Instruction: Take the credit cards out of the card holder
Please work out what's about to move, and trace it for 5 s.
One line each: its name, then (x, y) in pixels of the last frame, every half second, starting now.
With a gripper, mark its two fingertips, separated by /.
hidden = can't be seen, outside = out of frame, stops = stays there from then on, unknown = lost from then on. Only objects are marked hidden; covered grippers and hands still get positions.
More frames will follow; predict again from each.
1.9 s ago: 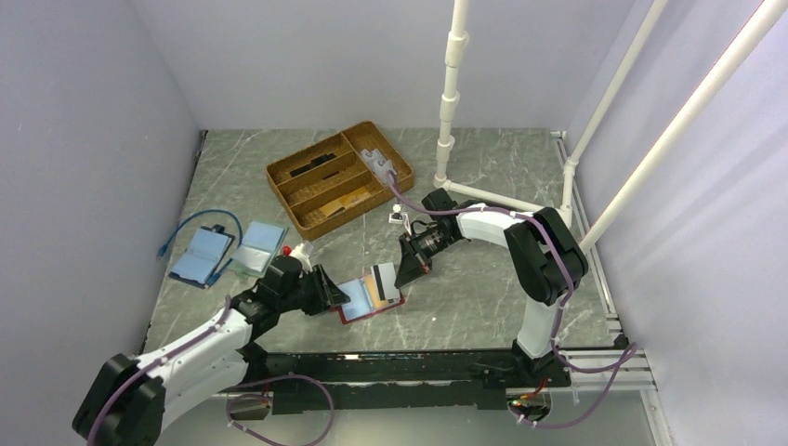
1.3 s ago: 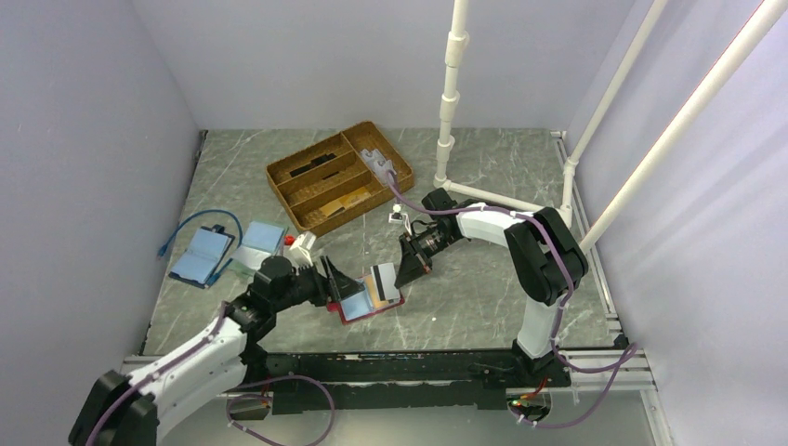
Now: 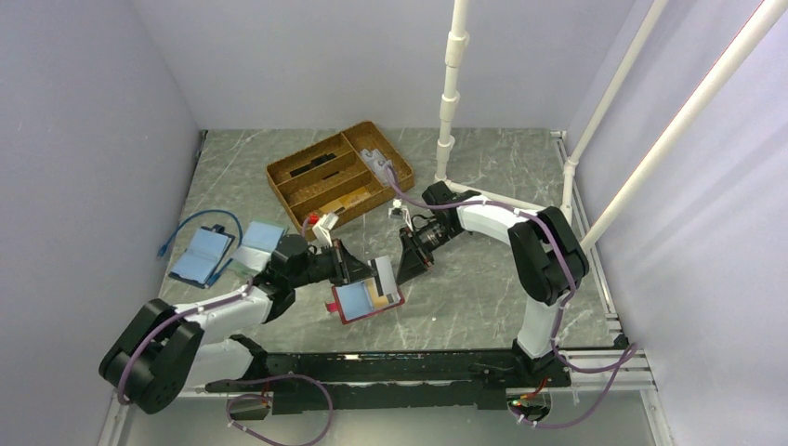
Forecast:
silver card with black stripe: (383, 276) (374, 237) (380, 190) (384, 162) (384, 160) (382, 169) stops
robot's left gripper: (376, 271)/(376, 271) (365, 240)/(365, 240) (374, 184)/(374, 184) (377, 156)/(377, 156) (379, 153)/(379, 153) (375, 158)/(380, 154) (355, 157)/(365, 152) (309, 186)/(338, 177) (319, 243)/(341, 235) (353, 279)/(364, 272) (362, 282)/(367, 279)
robot's right gripper: (397, 282)/(397, 279) (409, 267)/(412, 252) (420, 260)/(425, 243) (423, 258)/(428, 240) (423, 259)/(428, 241) (423, 259)/(428, 240) (423, 263)/(427, 242) (426, 274)/(429, 244) (424, 273)/(422, 237) (393, 287)/(394, 275) (386, 279)/(387, 278)

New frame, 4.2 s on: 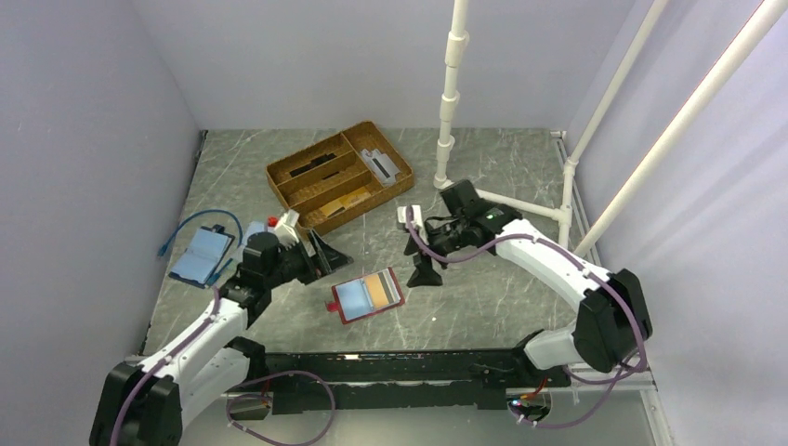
robot's left gripper: (335, 267)/(352, 259) (362, 282)/(370, 277) (360, 283)/(366, 280) (364, 289)/(371, 284) (368, 288)/(371, 286) (364, 290)/(364, 290) (361, 289)/(361, 289) (366, 286)/(366, 286) (368, 287)/(368, 287) (372, 289)/(372, 289) (375, 292)/(375, 292)
robot's right gripper: (408, 284)/(405, 255) (388, 283)/(389, 279) (385, 280)/(386, 279) (387, 282)/(387, 281) (384, 282)/(384, 282) (383, 285)/(384, 284) (388, 292)/(390, 285) (390, 295)/(392, 282) (392, 293)/(394, 278) stops

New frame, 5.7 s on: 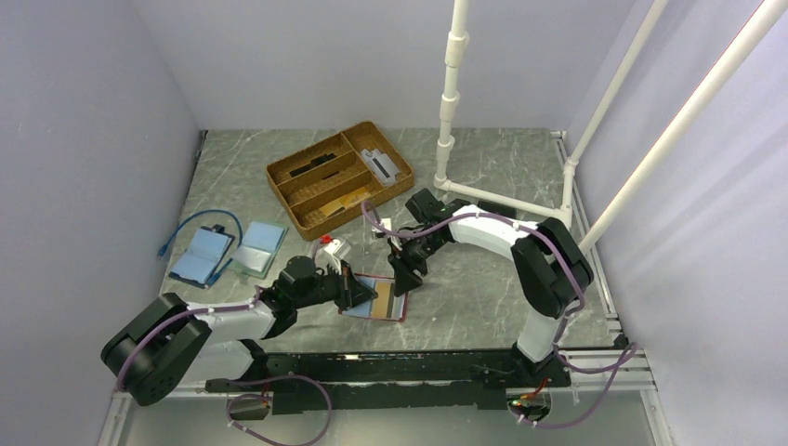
robot's left gripper: (377, 293)/(377, 293) (376, 293)/(376, 294) (379, 296)/(381, 298) (381, 300)/(381, 300) (372, 295)/(372, 295) (367, 300)/(367, 300) (370, 296)/(370, 296) (362, 291)/(362, 291) (359, 291)/(363, 293) (370, 298)/(375, 301) (376, 299)/(376, 299)
robot's right gripper: (395, 294)/(395, 283) (395, 296)/(394, 293) (397, 299)/(397, 297) (399, 300)/(398, 298) (393, 296)/(392, 293) (397, 301)/(396, 293) (395, 307)/(394, 301) stops

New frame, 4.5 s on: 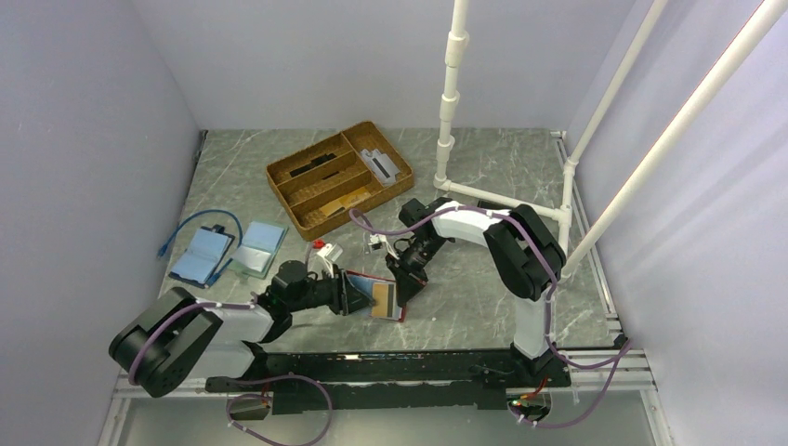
gold card with black stripe: (383, 299) (384, 300) (383, 299) (381, 297) (383, 298) (381, 298) (375, 297) (368, 295) (362, 294) (360, 294) (369, 294)
robot's left gripper: (370, 298)/(375, 301) (376, 299)/(376, 299) (365, 292)/(365, 292) (359, 292)/(364, 294) (370, 295)/(375, 297) (377, 297)/(377, 297) (363, 292)/(363, 292) (358, 291)/(358, 291) (353, 291)/(353, 291) (352, 291)/(352, 291) (359, 289)/(359, 289)
robot's right gripper: (398, 305)/(398, 304) (400, 305)/(400, 304) (396, 302)/(395, 300) (397, 302)/(397, 301) (398, 303)/(397, 302) (401, 304)/(401, 303) (395, 301)/(395, 300) (395, 302)/(395, 301) (398, 301)/(398, 300) (403, 301)/(404, 291) (404, 294)/(405, 280)

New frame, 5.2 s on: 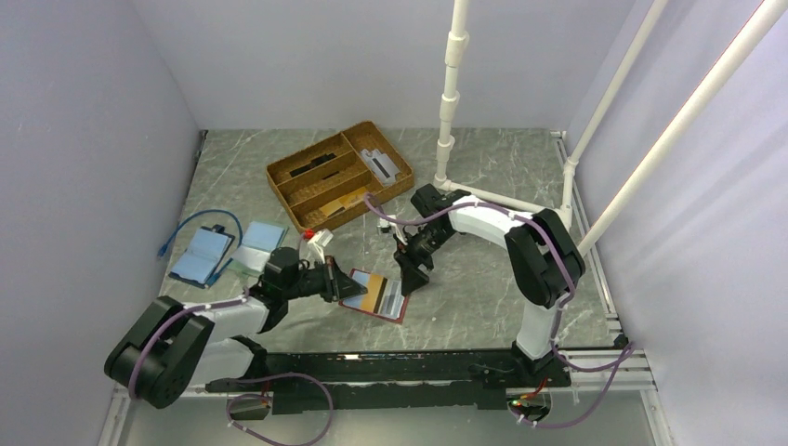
gold card with black stripe: (373, 293) (380, 291) (386, 288) (362, 202) (350, 181) (354, 182) (354, 185) (354, 187) (353, 189) stops
robot's left gripper: (366, 289)/(366, 289) (381, 290)/(381, 290) (361, 274)/(373, 276) (301, 242)/(333, 241) (268, 246)/(305, 243) (261, 244)/(298, 240) (258, 243)/(296, 240) (256, 243)/(293, 239) (282, 250)/(314, 252) (313, 270)/(337, 268) (336, 292)/(356, 286)
robot's right gripper: (402, 294)/(402, 278) (398, 293)/(397, 288) (398, 288)/(398, 288) (370, 204)/(370, 204) (359, 184)/(359, 184) (361, 184)/(361, 184) (363, 192)/(363, 192) (336, 212)/(341, 206) (334, 227)/(338, 220) (372, 262)/(373, 251) (406, 257)/(407, 242)

